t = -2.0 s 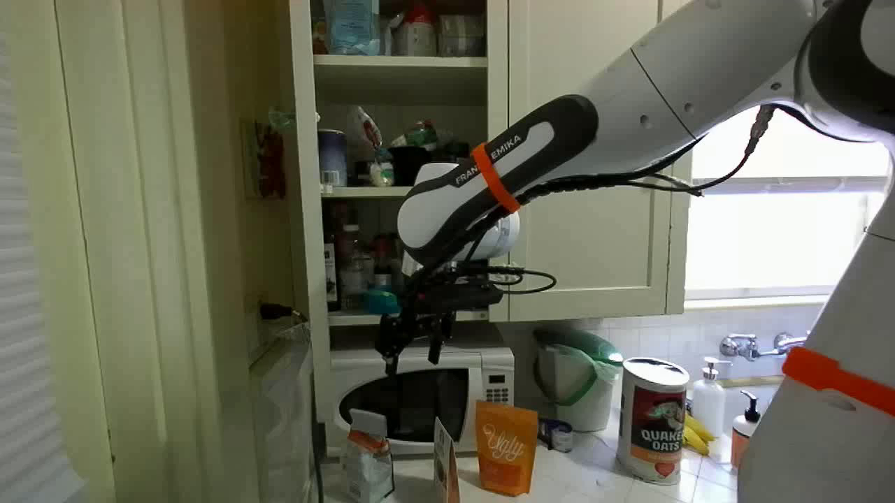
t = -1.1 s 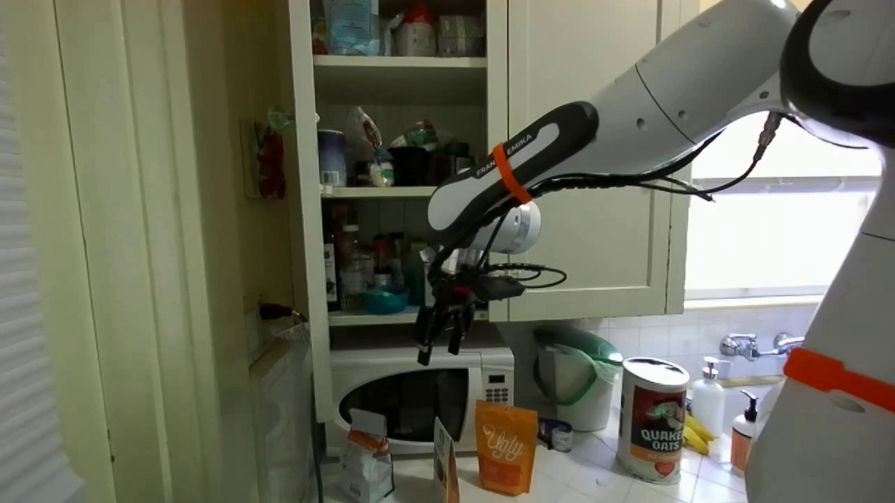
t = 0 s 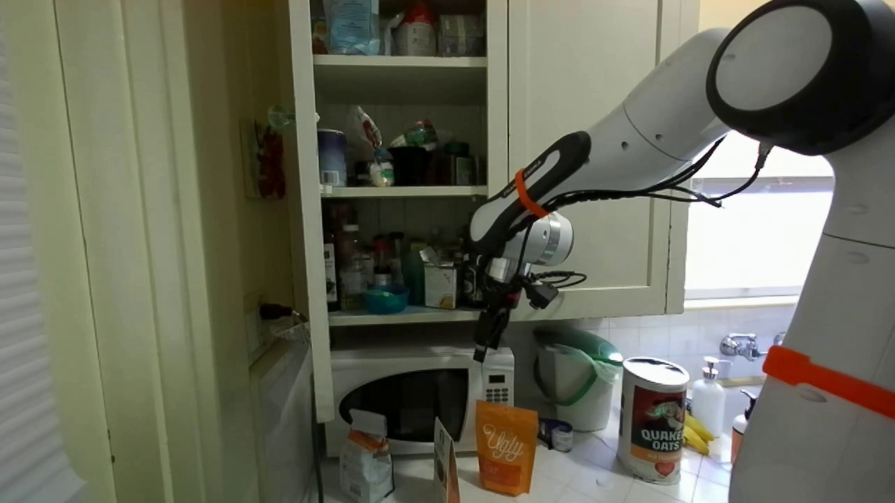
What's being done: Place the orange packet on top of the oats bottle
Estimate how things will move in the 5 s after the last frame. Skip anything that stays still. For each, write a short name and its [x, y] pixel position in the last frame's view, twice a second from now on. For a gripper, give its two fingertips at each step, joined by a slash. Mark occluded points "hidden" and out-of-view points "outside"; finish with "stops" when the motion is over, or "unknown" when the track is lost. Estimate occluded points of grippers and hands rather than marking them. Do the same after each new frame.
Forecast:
orange snack packet: [506, 447] [506, 447] [506, 447] [506, 447] [507, 447] [526, 452] [549, 418] [573, 365] [600, 322] [629, 314] [636, 330]
gripper: [493, 349]/[481, 361] [524, 375]/[514, 389] [540, 398]/[532, 409] [528, 418]/[525, 426] [522, 427]/[522, 427] [535, 430]/[535, 430] [556, 415]/[555, 416] [574, 346]/[573, 346] [612, 294]/[611, 293] [634, 276]/[633, 275] [638, 297]/[637, 296]

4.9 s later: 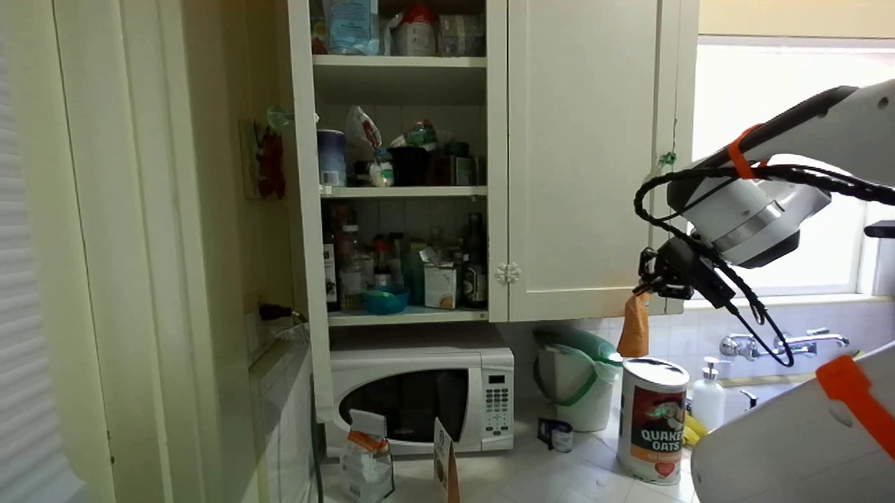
orange snack packet: [635, 330] [642, 328] [649, 327] [654, 326] [654, 331] [654, 334] [654, 335] [647, 340] stops
gripper: [637, 294]/[636, 293] [646, 303]/[646, 302] [658, 300]/[658, 299] [656, 298]/[655, 298] [648, 302]/[647, 302] [652, 303]/[651, 302] [649, 302]/[648, 302] [641, 310]/[640, 310] [640, 311]/[636, 309] [645, 298]/[621, 284] [636, 286]/[601, 271]

